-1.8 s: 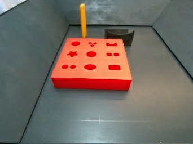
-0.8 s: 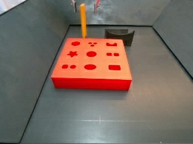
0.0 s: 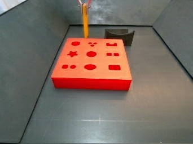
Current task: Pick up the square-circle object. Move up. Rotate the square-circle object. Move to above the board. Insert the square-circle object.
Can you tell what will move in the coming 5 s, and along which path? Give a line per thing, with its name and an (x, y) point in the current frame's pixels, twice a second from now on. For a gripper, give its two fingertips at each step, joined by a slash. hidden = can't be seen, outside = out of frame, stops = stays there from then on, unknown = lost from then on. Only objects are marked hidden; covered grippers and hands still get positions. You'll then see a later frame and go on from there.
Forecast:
yellow two-pronged square-circle peg: (85, 21) (87, 22) (87, 16) (86, 7) (85, 7) (84, 14) (84, 21) (84, 25) stops
gripper: (90, 14)/(82, 14) (91, 14)/(83, 14) (91, 8)/(83, 8) outside outside outside (89, 13)/(80, 13) (89, 19)/(81, 19) (89, 19)/(81, 19) (95, 17)/(76, 17) (94, 1)/(74, 1)

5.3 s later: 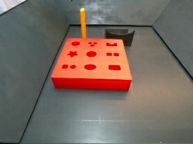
yellow two-pronged square-circle peg: (83, 25) (83, 25) (83, 25) (83, 25) (83, 25) (83, 25) (82, 24) (76, 16) (71, 6) (71, 4) (71, 2)
gripper: (94, 2)/(74, 1) (92, 3)/(75, 1) (90, 4)/(78, 0) (87, 5)/outside (83, 5)/outside (83, 15)/(84, 9) (84, 21)/(85, 18) (76, 10)/(78, 8) outside outside outside

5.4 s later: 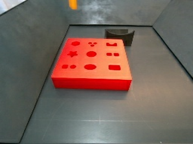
yellow two-pronged square-circle peg: (71, 0) (83, 0) (87, 0) (89, 0) (85, 0) (76, 14) (71, 30) (67, 38) (65, 44) (64, 49) (64, 55)
gripper: outside outside outside outside outside (86, 1)/(69, 1) (81, 24)/(65, 23) (74, 33)/(60, 33) (73, 38)/(59, 38) (72, 46)/(59, 46) (70, 50)/(56, 50)

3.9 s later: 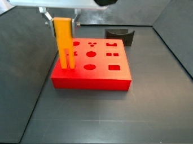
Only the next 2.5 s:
yellow two-pronged square-circle peg: (65, 43) (64, 48) (64, 54) (63, 59) stops
gripper: (73, 37)/(59, 36) (73, 45)/(59, 45) (71, 49)/(57, 49) (71, 53)/(57, 53) (71, 53)/(57, 55) (71, 54)/(57, 55)

